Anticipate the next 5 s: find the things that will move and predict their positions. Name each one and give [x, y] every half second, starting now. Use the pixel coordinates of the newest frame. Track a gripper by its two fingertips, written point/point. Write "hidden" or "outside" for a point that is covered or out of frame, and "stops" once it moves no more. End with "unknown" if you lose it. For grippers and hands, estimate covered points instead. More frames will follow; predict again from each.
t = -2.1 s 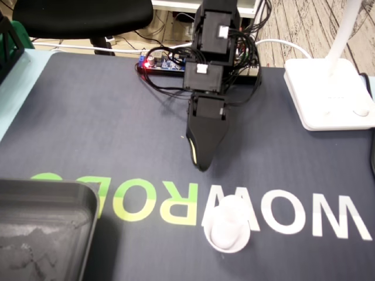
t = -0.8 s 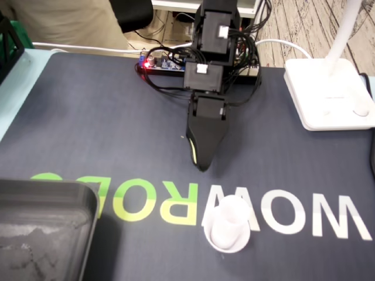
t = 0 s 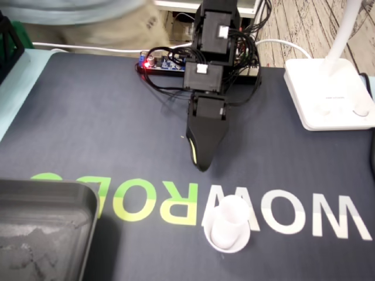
black robot gripper: [204, 170]/[201, 169] [204, 170]/[201, 169] [204, 170]/[201, 169] [204, 170]/[201, 169] [204, 171]/[201, 169] [205, 171]/[200, 170] [203, 173]/[207, 173] [197, 177]/[231, 177] [192, 185]/[251, 185] [197, 209]/[254, 209] [202, 232]/[258, 231]

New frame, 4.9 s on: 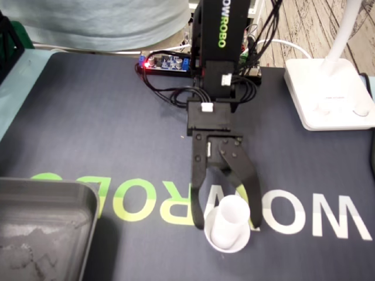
tall narrow white cup: [230, 222] [230, 222] [230, 222] [230, 222] [231, 222] [230, 222] [231, 216] [189, 211] [118, 208] [21, 211] hidden
short wide white cup: [227, 229] [227, 229] [227, 229] [227, 229] [227, 229] [228, 229] [230, 220] [231, 216] [230, 218] stops
black robot gripper: [200, 228]/[256, 228] [209, 248]/[264, 245] [210, 251]/[260, 249] [211, 251]/[261, 249] [211, 247]/[253, 247] [212, 246]/[247, 247] [218, 245]/[246, 246] [169, 249]/[185, 247] [83, 256]/[85, 248] [0, 263]/[0, 252] outside

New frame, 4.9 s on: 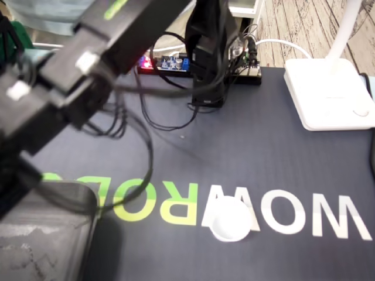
tall narrow white cup: hidden hidden hidden hidden hidden [94, 190] [235, 170] [245, 197] [252, 220] [245, 228] [238, 236]
short wide white cup: [230, 220] [230, 220] [230, 220] [230, 220] [230, 220] [230, 220] [230, 220] [230, 220] [230, 221] [226, 226] [223, 231]
black robot gripper: outside outside outside outside outside [86, 206]/[103, 200] [219, 212]/[258, 214] [229, 235]/[260, 235] [236, 256]/[259, 255] [229, 263]/[253, 263] [222, 271]/[246, 271]

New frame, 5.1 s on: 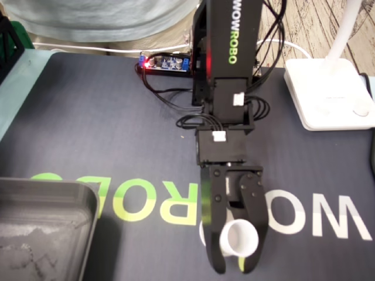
tall narrow white cup: [236, 238] [235, 233] [233, 229] [229, 228] [225, 227] stops
black robot gripper: [221, 272]/[244, 272] [221, 271]/[255, 270] [220, 271]/[266, 267] [214, 250]/[263, 249] [211, 224]/[263, 225] [227, 199]/[267, 200] [225, 178]/[202, 181] [205, 175]/[201, 172] [205, 172]/[202, 170] stops

